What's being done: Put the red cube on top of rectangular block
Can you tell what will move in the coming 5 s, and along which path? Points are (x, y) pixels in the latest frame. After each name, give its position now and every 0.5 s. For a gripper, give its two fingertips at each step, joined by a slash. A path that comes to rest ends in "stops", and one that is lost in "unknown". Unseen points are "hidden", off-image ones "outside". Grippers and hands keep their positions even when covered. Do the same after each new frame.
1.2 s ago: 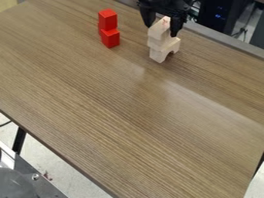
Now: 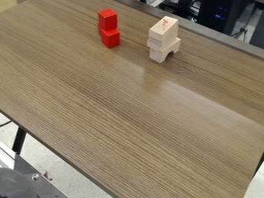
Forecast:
red cube: (108, 19) (108, 19) (108, 19) (108, 19) (108, 19) (108, 19) (108, 19) (109, 21) (122, 11) hidden hidden
black robot gripper: outside outside outside (107, 9)/(93, 0) (109, 13)/(95, 2) (112, 20)/(97, 6) (115, 29)/(99, 16) (113, 32)/(101, 23) (127, 22)/(114, 14) outside outside

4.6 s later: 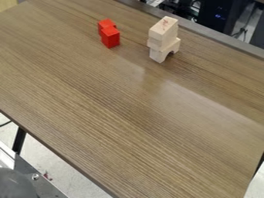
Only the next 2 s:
red cube: hidden hidden (171, 3) (168, 7) (165, 11)
black robot gripper: outside outside (179, 13)/(161, 8) (175, 18)/(157, 12) (171, 23)/(153, 17)

